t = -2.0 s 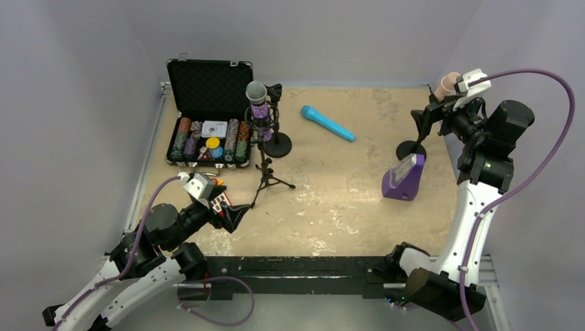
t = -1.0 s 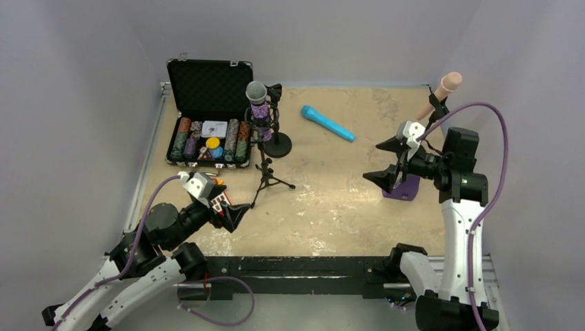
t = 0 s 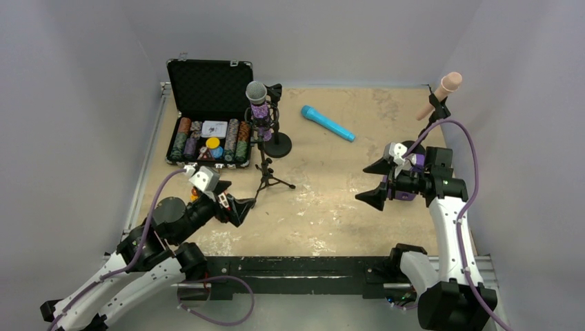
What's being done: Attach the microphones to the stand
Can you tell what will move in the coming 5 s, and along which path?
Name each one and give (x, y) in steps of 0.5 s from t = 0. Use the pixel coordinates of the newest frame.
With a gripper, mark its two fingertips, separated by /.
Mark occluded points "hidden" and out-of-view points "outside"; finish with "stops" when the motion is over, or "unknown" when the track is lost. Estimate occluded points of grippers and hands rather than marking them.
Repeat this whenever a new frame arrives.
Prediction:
robot's left gripper: (232, 182)/(255, 198) (235, 182)/(258, 198) (236, 183)/(258, 198) (236, 183)/(259, 198) (236, 183)/(259, 198) (236, 183)/(259, 198) (240, 183)/(262, 199) (245, 182)/(268, 197) (237, 165)/(263, 175) (229, 172)/(255, 182) (226, 179)/(251, 189)
robot's right gripper: (355, 196)/(363, 170) (355, 196)/(363, 171) (355, 196)/(363, 171) (355, 196)/(363, 171) (355, 196)/(363, 170) (355, 196)/(363, 170) (355, 196)/(363, 170) (355, 197)/(363, 171) (355, 197)/(362, 171) (351, 200)/(355, 174) (343, 193)/(346, 166)

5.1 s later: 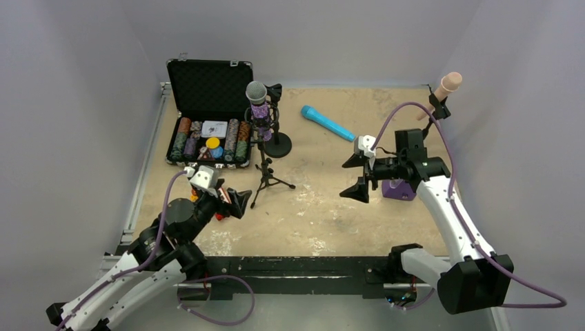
robot's left gripper: (224, 179)/(250, 190) (221, 181)/(246, 191) (218, 183)/(244, 194) (217, 184)/(242, 195) stops
robot's right gripper: (340, 194)/(342, 167) (335, 185)/(338, 158) (331, 175)/(335, 149) (327, 170)/(331, 145) (326, 168)/(330, 142) (324, 167)/(329, 142) (324, 165)/(328, 141) (322, 161)/(328, 137) (322, 158)/(328, 135) stops

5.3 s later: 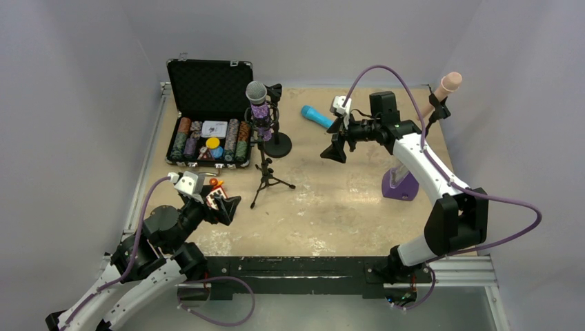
black round-base microphone stand: (276, 124) (276, 124) (276, 124) (276, 124) (276, 124) (276, 124) (276, 124) (276, 124) (276, 124) (277, 124) (299, 124)
robot's right gripper: (321, 155)/(327, 132) (321, 155)/(327, 132) (320, 155)/(327, 132) (320, 155)/(327, 132) (320, 155)/(327, 132) (320, 154)/(326, 132) (316, 143)/(323, 122) (295, 119)/(302, 100) (277, 118)/(281, 102) (267, 112)/(270, 101) (273, 106)/(274, 102)

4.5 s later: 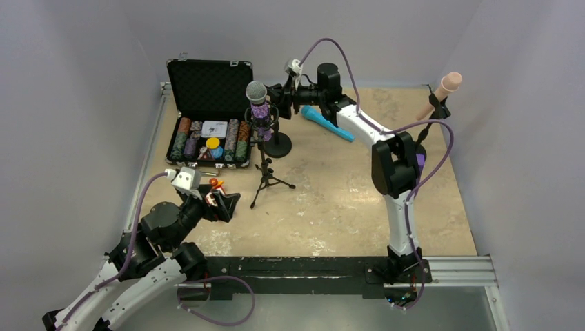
black round-base microphone stand: (276, 124) (297, 124) (319, 128) (321, 163) (323, 181) stops
robot's right gripper: (267, 112)/(270, 101) (271, 106)/(272, 102) (309, 111)/(311, 107) (314, 157)/(315, 152) (319, 179)/(318, 166) (339, 181)/(342, 157) (351, 167)/(357, 146) (351, 151)/(360, 133) (353, 133)/(364, 120) (349, 128)/(362, 117) (341, 136)/(351, 126)

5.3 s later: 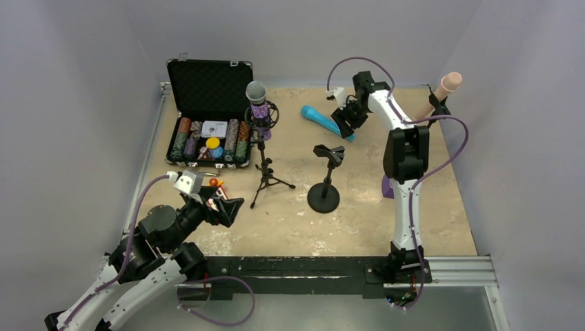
blue microphone: (327, 123) (327, 123) (327, 123) (327, 123) (327, 123) (327, 123) (327, 123) (328, 119) (328, 115) (334, 97) (334, 92)
robot's left gripper: (218, 187)/(242, 198) (218, 187)/(242, 198) (218, 187)/(242, 198) (218, 187)/(242, 198) (218, 187)/(242, 198) (218, 187)/(242, 198) (218, 188)/(242, 198) (218, 188)/(242, 198) (216, 188)/(241, 199) (220, 187)/(243, 199) (240, 174)/(258, 189)
robot's right gripper: (344, 137)/(352, 128) (344, 136)/(352, 126) (346, 139)/(353, 130) (348, 114)/(360, 100) (341, 140)/(352, 130) (343, 127)/(351, 119) (342, 134)/(351, 125) (339, 122)/(348, 113) (339, 132)/(342, 129) (349, 113)/(354, 108) (349, 112)/(353, 105)

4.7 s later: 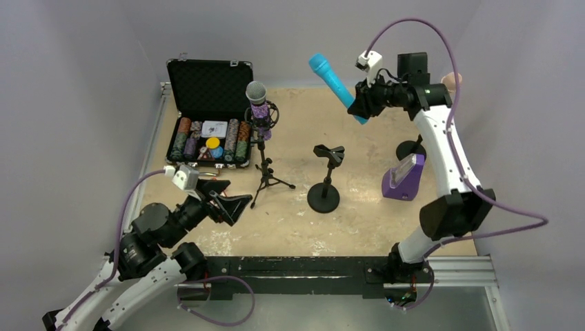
blue microphone: (337, 88) (331, 97) (327, 128) (322, 149) (317, 154) (313, 157) (311, 158) (308, 159) (281, 177) (268, 190) (263, 200)
robot's left gripper: (230, 181)/(251, 194) (242, 170)/(256, 186) (263, 170)/(274, 190) (279, 170)/(285, 197) (289, 167)/(296, 192) (305, 158)/(313, 184) (301, 139)/(312, 162) (308, 148)/(311, 155) (283, 163)/(286, 174) (266, 194)/(270, 205) (262, 201)/(266, 212)
robot's right gripper: (350, 110)/(355, 105) (347, 126)/(349, 118) (346, 163)/(346, 154) (340, 176)/(339, 168) (335, 182)/(334, 173) (332, 183)/(330, 174) (330, 184)/(328, 176) (327, 183)/(325, 175) (331, 198)/(325, 173) (339, 197)/(337, 166) (343, 179)/(345, 148)

